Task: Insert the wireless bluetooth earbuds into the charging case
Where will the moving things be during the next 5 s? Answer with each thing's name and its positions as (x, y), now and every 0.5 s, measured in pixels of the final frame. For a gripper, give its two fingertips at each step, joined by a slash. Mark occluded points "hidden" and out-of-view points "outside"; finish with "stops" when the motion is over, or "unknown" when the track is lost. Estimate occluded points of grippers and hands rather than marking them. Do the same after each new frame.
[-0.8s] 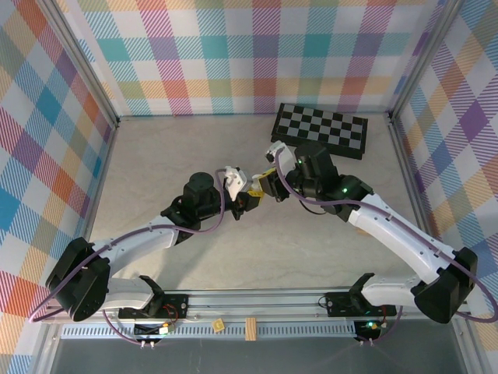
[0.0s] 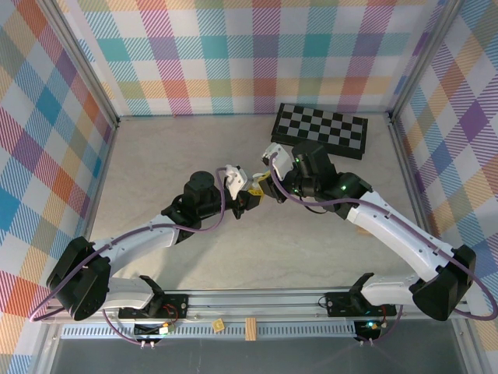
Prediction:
robot's right gripper: (260, 181)/(263, 178) (257, 183)/(260, 180) (258, 185)/(261, 181) (258, 186)/(267, 175) (269, 175)/(282, 166) (266, 180)/(278, 170) (260, 183)/(272, 173) (260, 183)/(274, 172) (262, 157)/(278, 151) (260, 168)/(277, 164) (268, 178)/(284, 167)

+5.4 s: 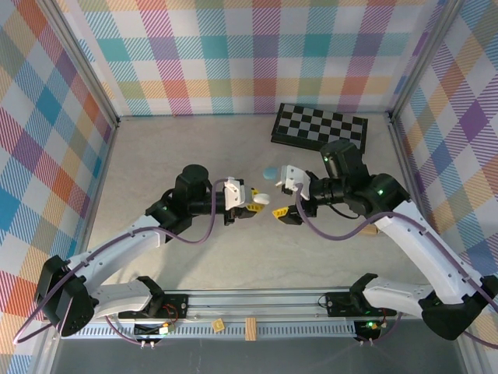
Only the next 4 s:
white round charging case: (261, 199) (264, 200) (266, 202) (268, 204) (268, 207) stops
robot's left gripper: (263, 200)/(264, 206) (264, 202)/(264, 208) (261, 194)/(264, 218) (240, 202)/(252, 228) (238, 203)/(251, 229) (226, 193)/(244, 215) (173, 182)/(201, 188) (161, 189)/(188, 189) (160, 183)/(186, 182)
robot's right gripper: (275, 211)/(277, 186) (266, 207)/(265, 198) (267, 207)/(267, 202) (270, 208)/(271, 206) (265, 218)/(268, 217) (266, 205)/(284, 199) (313, 180)/(340, 174) (328, 182)/(354, 181) (331, 179)/(356, 180)

